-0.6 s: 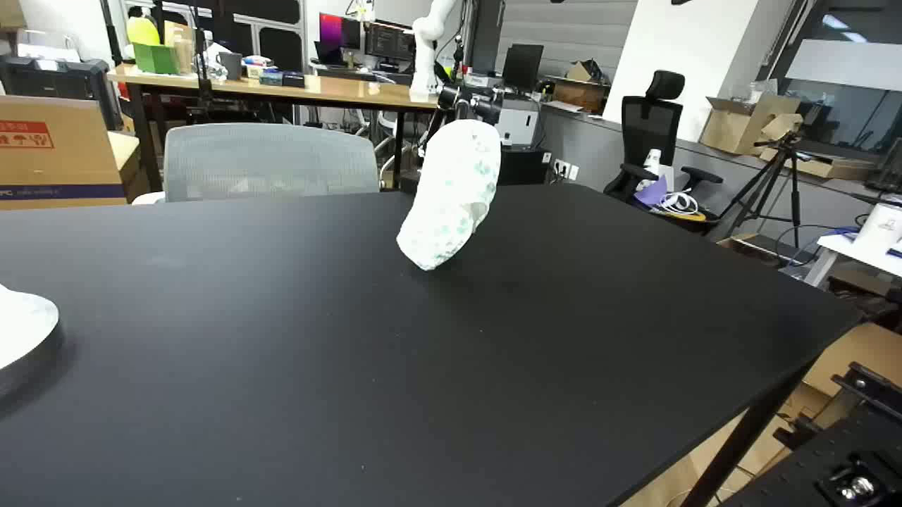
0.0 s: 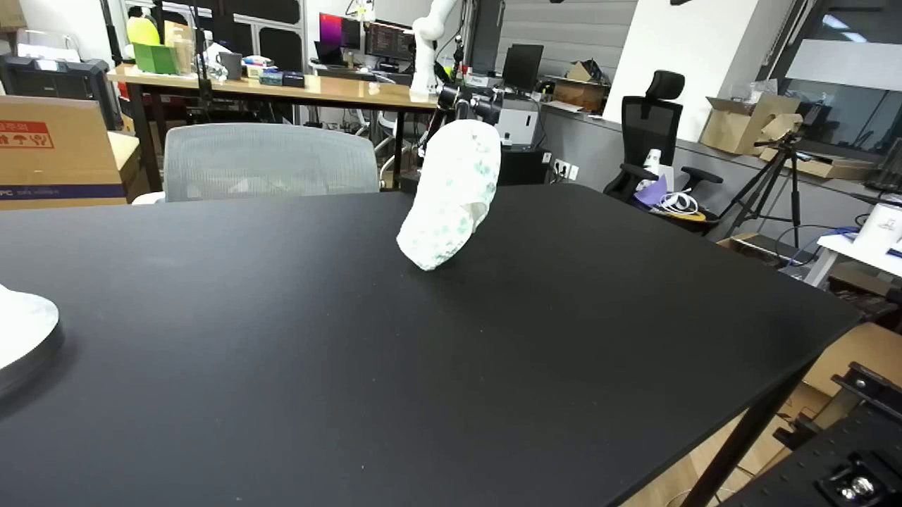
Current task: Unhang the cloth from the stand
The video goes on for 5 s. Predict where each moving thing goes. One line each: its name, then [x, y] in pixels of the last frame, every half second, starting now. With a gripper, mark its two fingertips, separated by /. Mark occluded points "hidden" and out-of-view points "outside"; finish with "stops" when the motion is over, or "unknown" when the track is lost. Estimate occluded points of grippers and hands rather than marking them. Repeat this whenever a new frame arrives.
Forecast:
black two-finger gripper: [557, 1]/[678, 3] [525, 13]/[630, 18] [493, 25]/[583, 32] [470, 35]/[547, 43] [465, 45]/[540, 54] [472, 90]/[540, 100] [458, 115]/[516, 124] [469, 130]/[497, 137] [478, 135]/[485, 137] [473, 129]/[480, 131] [472, 104]/[479, 106]

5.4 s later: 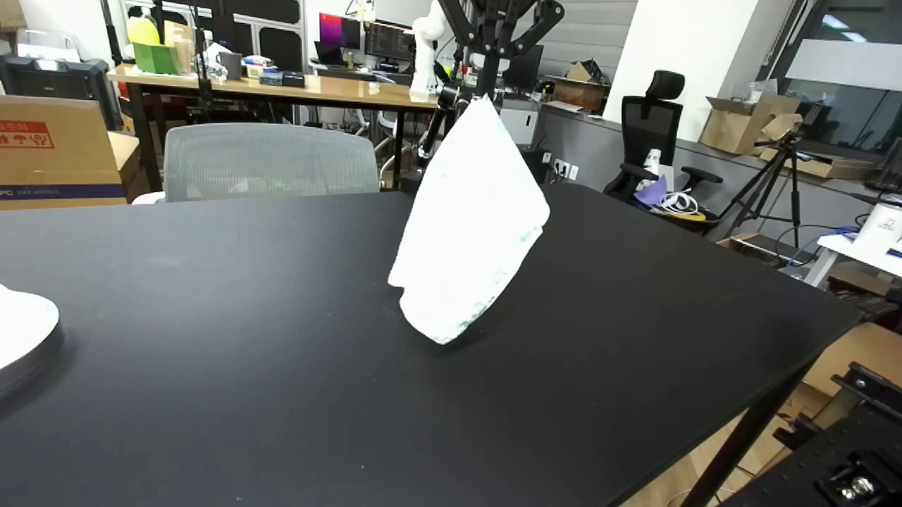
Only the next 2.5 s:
white cloth with green pattern: [468, 225] [478, 241] [474, 259] [478, 279] stops
black two-finger gripper: [479, 97]/[488, 99] [498, 130]/[507, 131] [513, 172]/[520, 173] [506, 176]/[543, 179] [504, 161]/[570, 161] [531, 145]/[607, 134]

